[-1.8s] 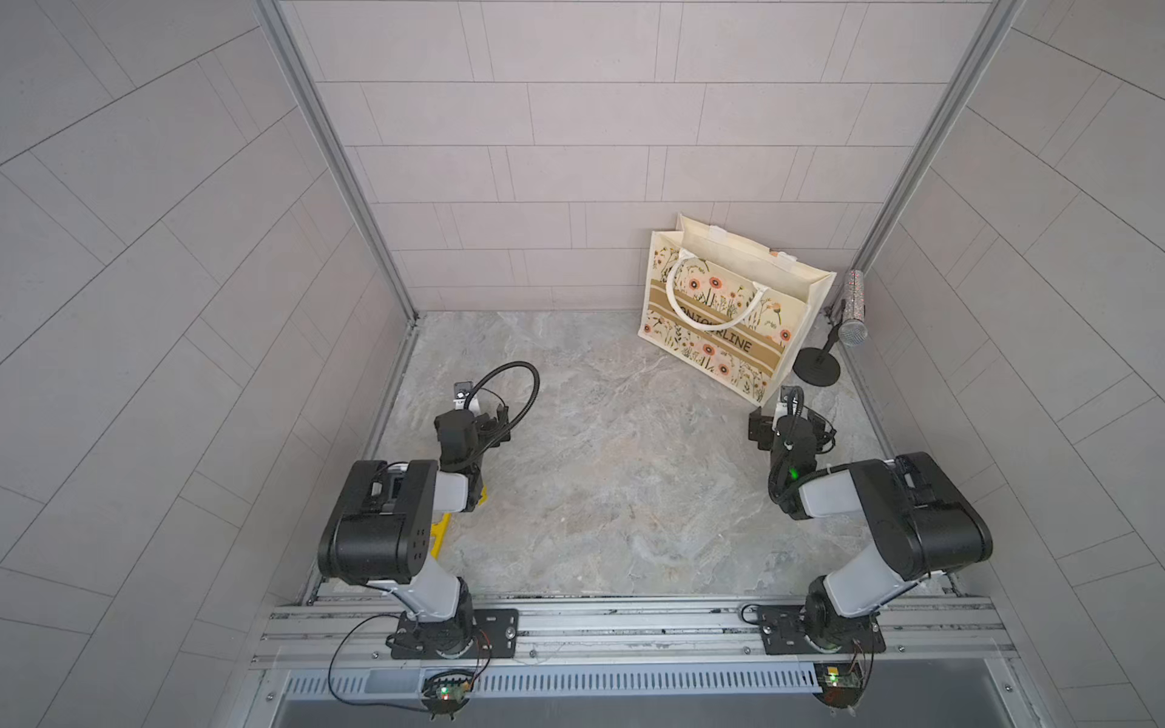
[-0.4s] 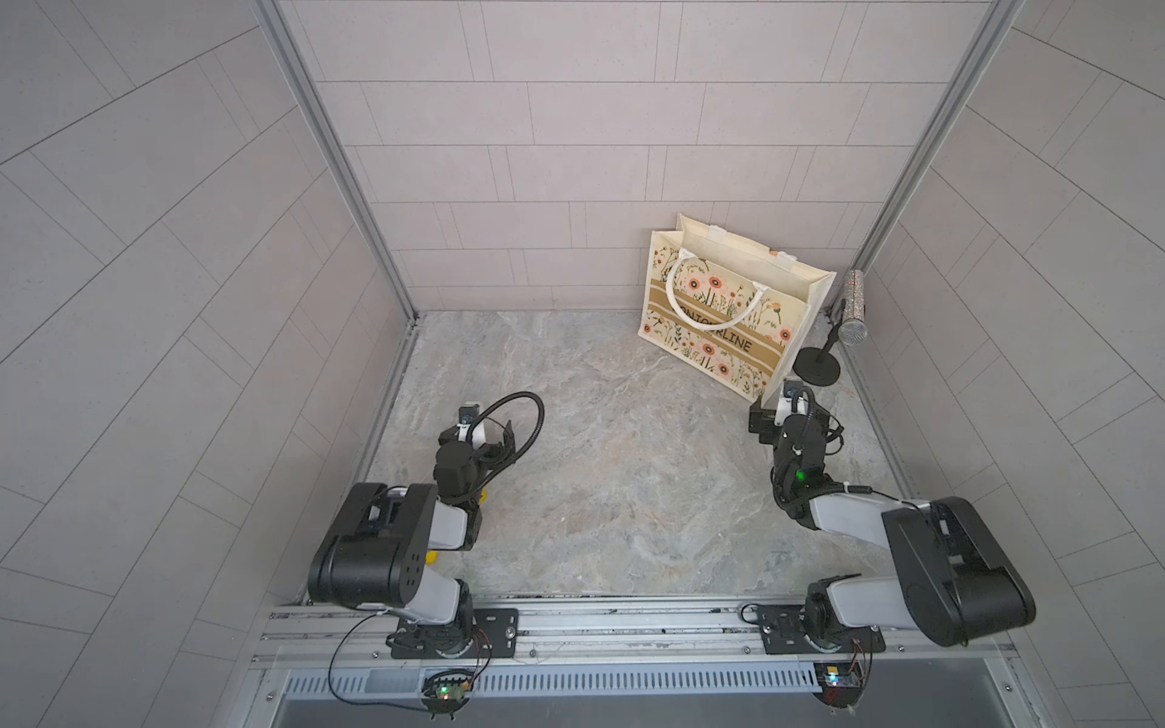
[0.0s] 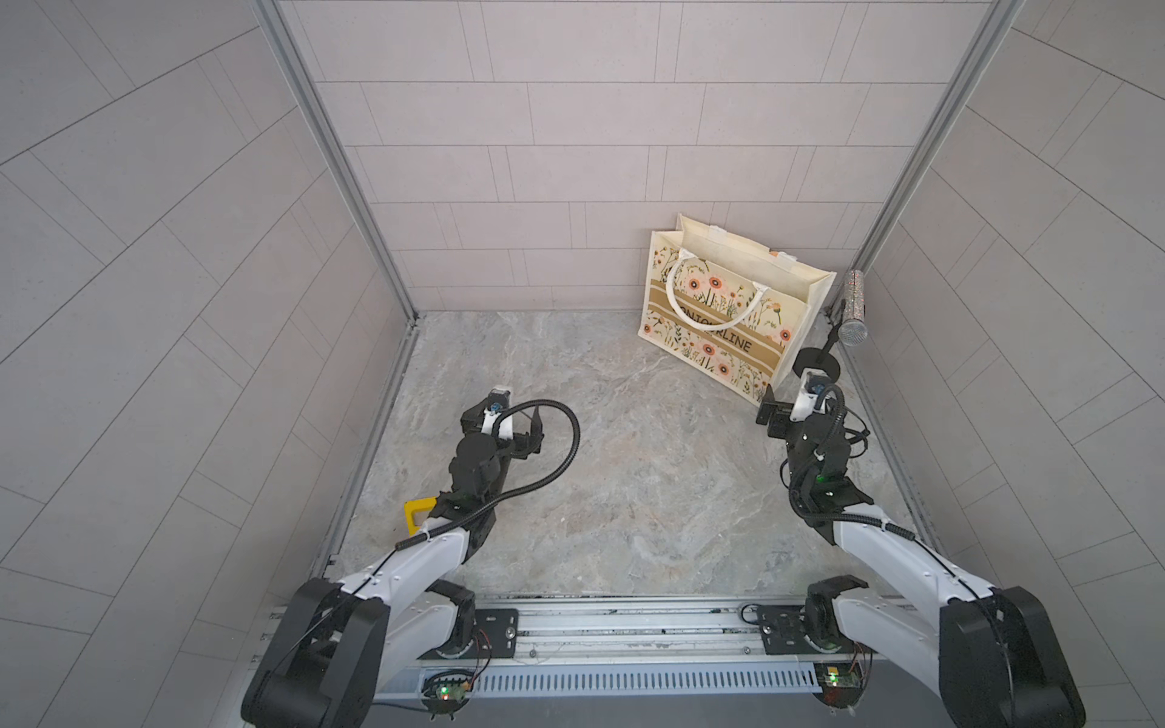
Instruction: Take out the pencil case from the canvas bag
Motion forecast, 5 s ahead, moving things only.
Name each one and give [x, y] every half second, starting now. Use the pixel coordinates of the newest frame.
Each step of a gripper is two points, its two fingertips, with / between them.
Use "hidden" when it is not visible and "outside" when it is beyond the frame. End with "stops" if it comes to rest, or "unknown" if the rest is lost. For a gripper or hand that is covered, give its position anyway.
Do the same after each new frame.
cream floral canvas bag: [732, 309] [732, 309] [732, 309] [732, 309] [732, 309] [724, 311] [705, 316] [685, 329] [664, 354] [655, 371] [663, 373]
teal pencil case: hidden hidden hidden hidden hidden hidden hidden [691, 325] [668, 352] [656, 369] [661, 371]
pink pencil case: hidden hidden hidden hidden hidden hidden hidden [686, 308] [665, 333] [655, 348] [659, 349]
left gripper: [537, 408]/[533, 417] [530, 384]/[522, 391] [551, 395]/[543, 392] [575, 404]/[567, 392] [592, 407]/[585, 390] [594, 407]/[588, 389] [586, 406]/[580, 388] [576, 400]/[571, 381] [564, 385]/[559, 365] [577, 362]/[572, 340] [621, 331]/[617, 312]
right gripper: [763, 393]/[772, 386] [775, 375]/[788, 362] [788, 361]/[801, 346] [792, 347]/[802, 329] [786, 337]/[792, 319] [769, 338]/[773, 324] [728, 350]/[733, 341] [687, 368]/[693, 363] [645, 397]/[650, 392] [663, 414]/[666, 402] [751, 412]/[749, 386]

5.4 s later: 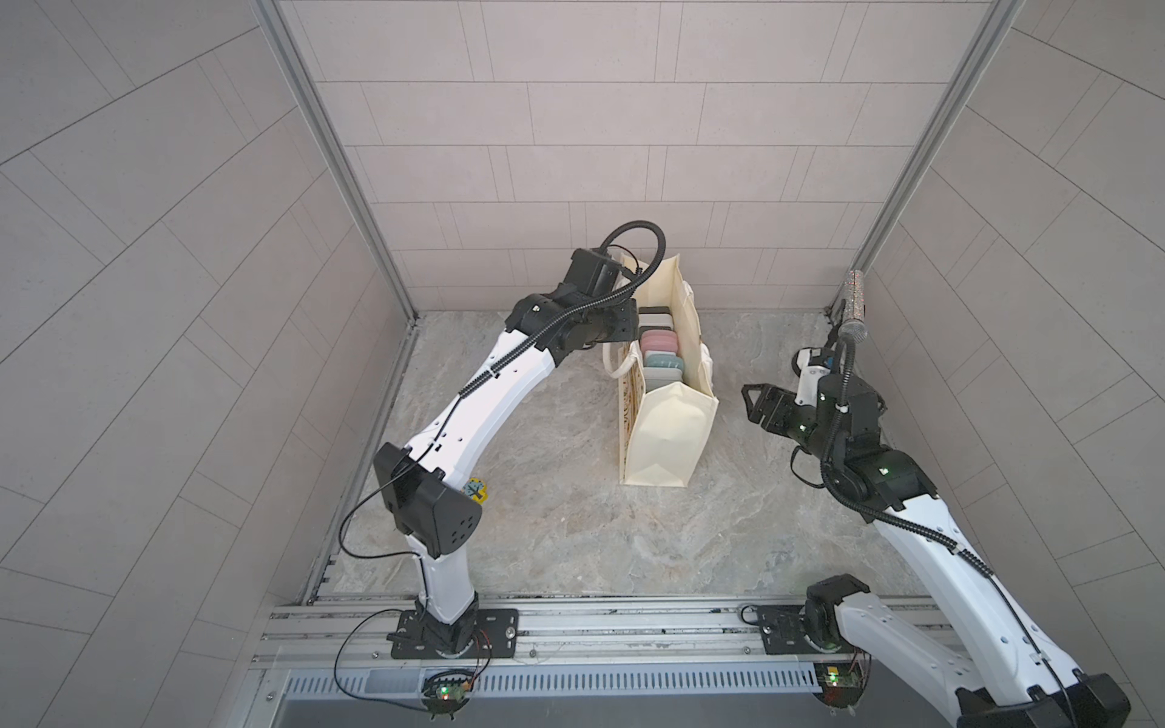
cream floral canvas bag: [663, 373] [663, 373] [661, 373] [633, 372] [568, 370] [509, 361] [510, 365] [538, 382] [557, 409] [555, 422] [555, 430]
teal pencil case: [661, 371] [661, 371] [660, 371] [636, 372] [578, 374] [517, 366] [518, 369] [545, 386] [556, 407] [550, 416] [550, 424]
pink pencil case: [659, 349] [659, 349] [658, 349] [636, 351] [582, 354] [521, 346] [525, 350] [555, 366] [568, 392] [566, 406] [568, 415]
left gripper: [635, 331]/[630, 317] [637, 332]/[629, 324] [638, 332]/[631, 327] [608, 330]/[602, 327] [534, 324]/[528, 321] [494, 309]/[489, 307] [515, 318]/[509, 315] [561, 344]/[556, 341] [587, 380]/[581, 377] [579, 400]/[574, 396] [571, 413]/[566, 409]
right gripper: [748, 415]/[743, 386] [751, 412]/[747, 379] [748, 413]/[743, 379] [729, 419]/[722, 384] [683, 432]/[669, 398] [672, 429]/[659, 393] [684, 426]/[674, 390] [696, 426]/[690, 392] [691, 439]/[680, 407] [650, 465]/[639, 438] [591, 493]/[586, 473]

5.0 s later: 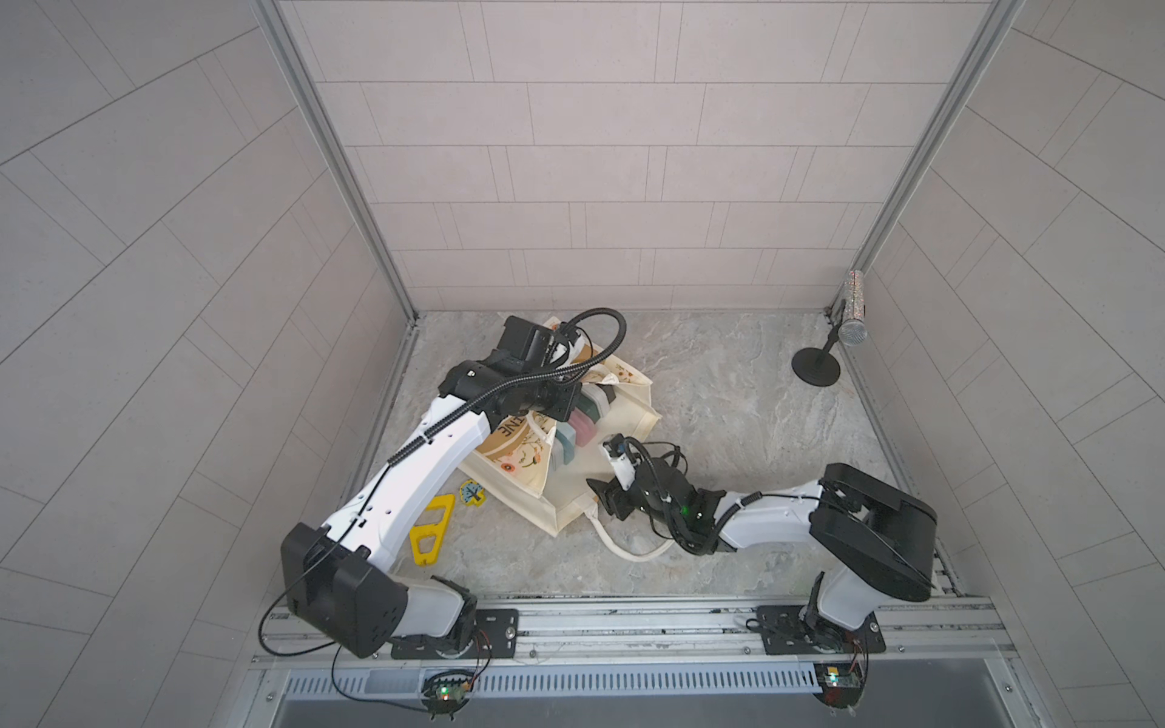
right gripper: [593, 495]/[588, 475] [574, 468]/[579, 450] [568, 456]/[578, 440] [565, 450]/[576, 435] [561, 445]/[574, 430] [563, 441]/[576, 427] [568, 439]/[581, 425] [570, 437]/[582, 422] stops

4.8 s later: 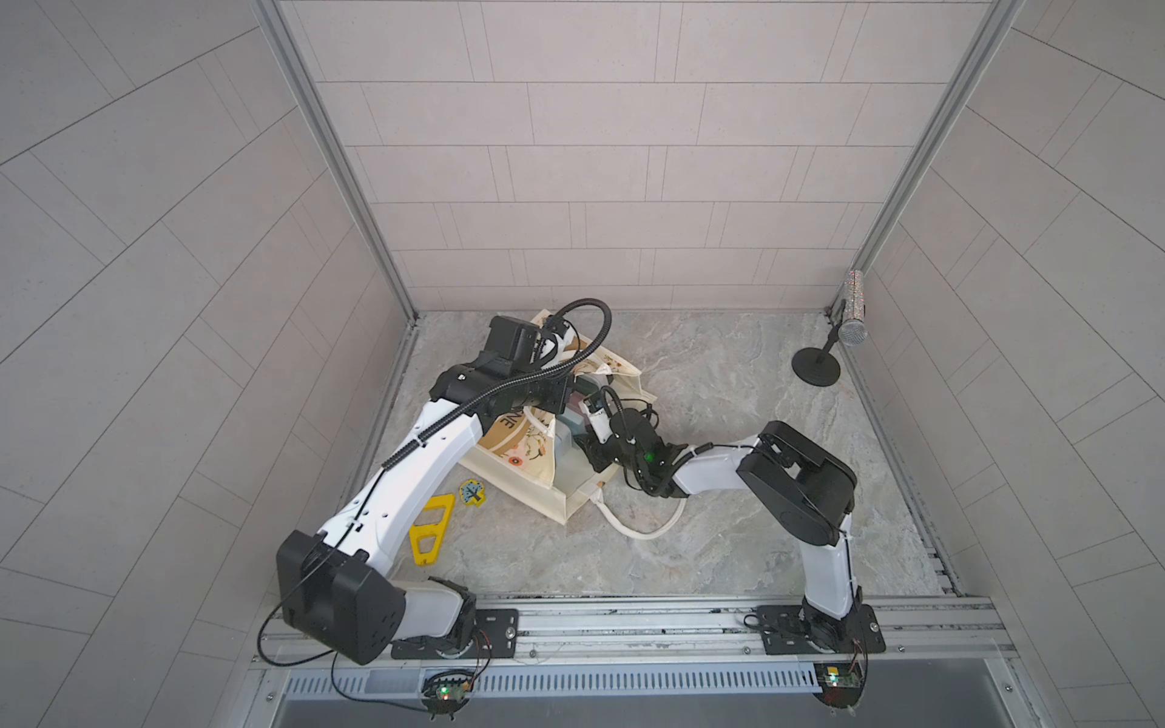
cream floral canvas bag: [555, 420] [552, 415] [552, 415] [552, 415] [550, 414] [546, 408] [546, 409] [546, 409] [543, 407] [536, 397] [527, 392]
teal pencil case: [555, 415] [555, 409] [555, 409] [556, 409] [561, 414] [577, 430] [577, 430] [577, 430] [585, 431] [617, 434] [663, 410]
pink pencil case: [566, 397] [568, 399] [568, 398] [566, 395] [566, 394] [564, 391] [564, 391] [565, 391] [564, 389] [556, 381] [550, 379]
left gripper: [561, 409]/[555, 406] [559, 397]/[553, 393] [559, 397]/[553, 393] [559, 397]/[553, 393] [558, 393]/[552, 390] [553, 381]/[548, 377] [553, 384]/[548, 380] [553, 384]/[548, 380] [552, 381]/[547, 377] [548, 367]/[542, 364] [542, 359]/[537, 356]
right gripper: [572, 433]/[584, 419] [590, 448]/[603, 433] [569, 432]/[582, 418] [567, 430]/[579, 416] [575, 434]/[584, 423] [596, 449]/[605, 438] [589, 447]/[601, 434] [588, 446]/[599, 434] [603, 455]/[612, 445] [635, 461]/[644, 452] [676, 445]/[687, 438]

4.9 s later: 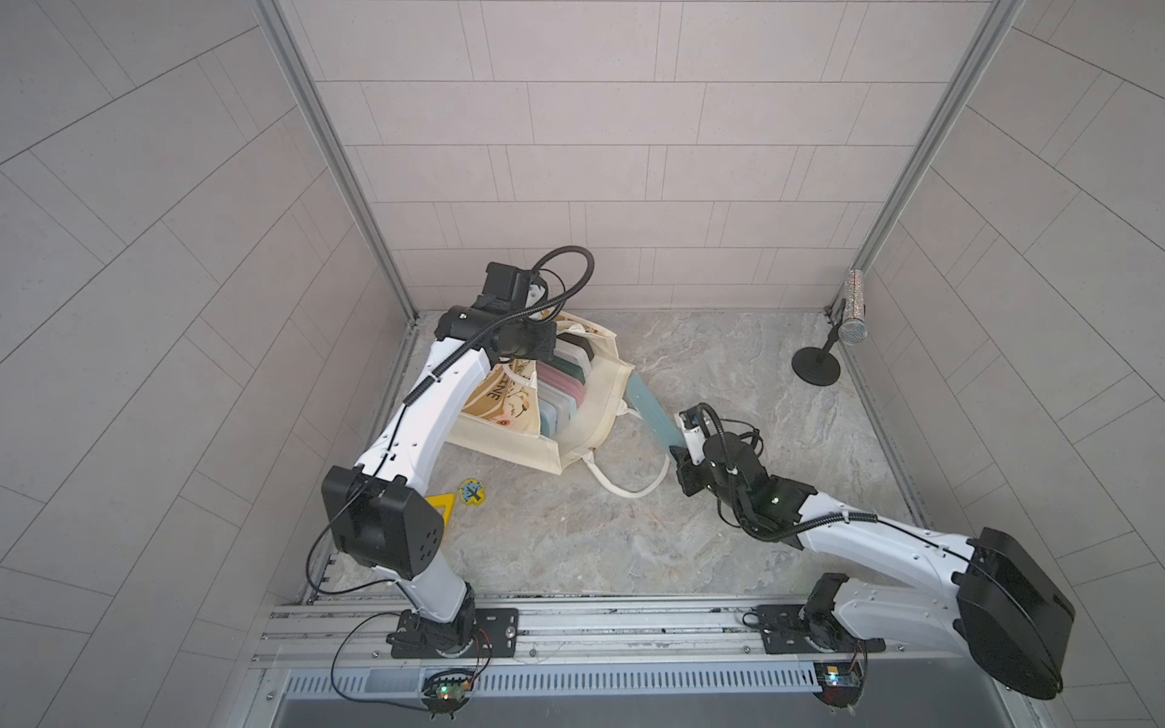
cream floral canvas bag: [531, 391] [508, 393] [506, 395] [506, 395] [506, 395] [507, 395] [533, 405] [550, 419] stops
teal pencil case: [655, 415] [695, 391] [723, 368] [748, 373] [759, 376] stops
pink pencil case: [553, 379] [535, 379] [533, 380] [533, 380] [533, 380] [534, 380] [554, 389] [567, 405] stops
left gripper: [546, 359]/[541, 355] [526, 362]/[521, 359] [522, 364]/[517, 360] [522, 364]/[517, 360] [524, 365]/[518, 362] [524, 366]/[519, 362] [548, 378]/[543, 374] [558, 401]/[553, 398] [552, 417]/[546, 413] stops
right gripper: [670, 450]/[681, 442] [699, 428]/[710, 422] [712, 373]/[725, 368] [735, 371]/[748, 366] [747, 373]/[764, 367] [742, 375]/[761, 369] [695, 402]/[714, 396] [639, 450]/[654, 440] [605, 473]/[617, 459] [592, 455]/[604, 442] [579, 437]/[592, 424]

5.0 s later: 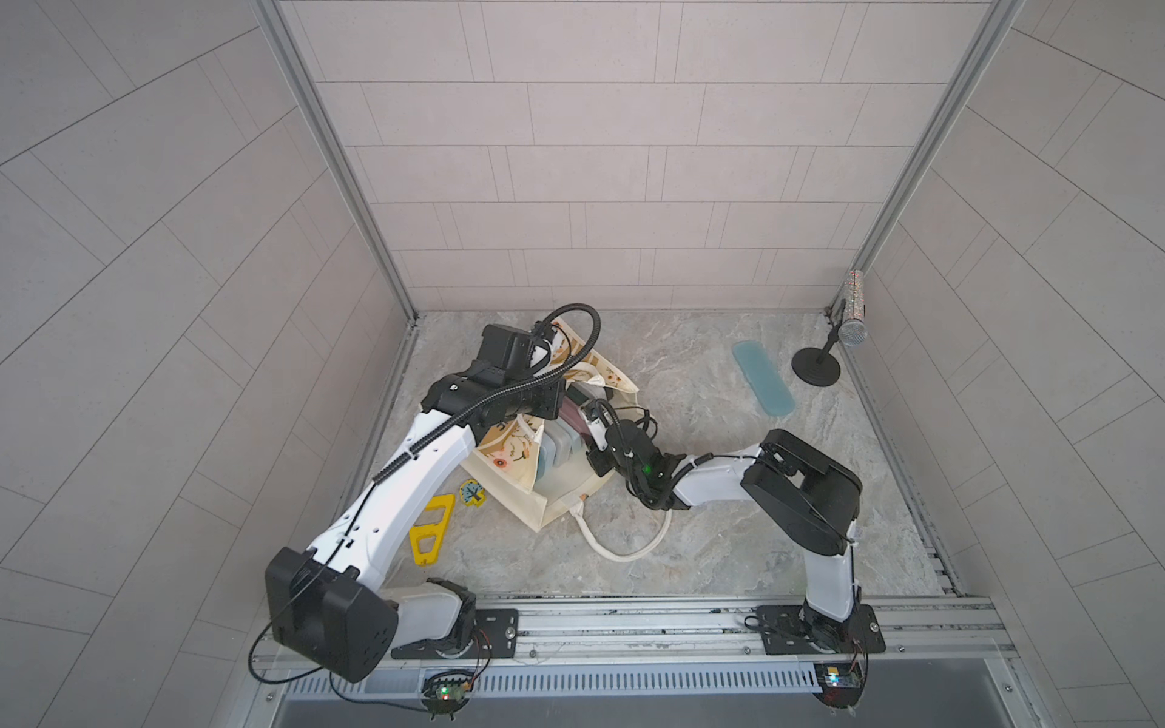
left gripper: [552, 417]/[546, 413] [550, 415]/[544, 411] [550, 415]/[544, 411] [549, 414]/[543, 410] [548, 413]/[542, 409] [548, 412]/[542, 409] [548, 411]/[542, 408] [548, 408]/[542, 404] [547, 393]/[541, 390] stops
right gripper: [579, 437]/[592, 424] [573, 428]/[586, 415] [577, 433]/[590, 420] [578, 434]/[592, 422] [575, 430]/[591, 417] [569, 421]/[585, 408] [566, 417]/[582, 405] [569, 420]/[584, 409] [581, 431]/[596, 419] [597, 444]/[610, 430] [589, 439]/[604, 425]

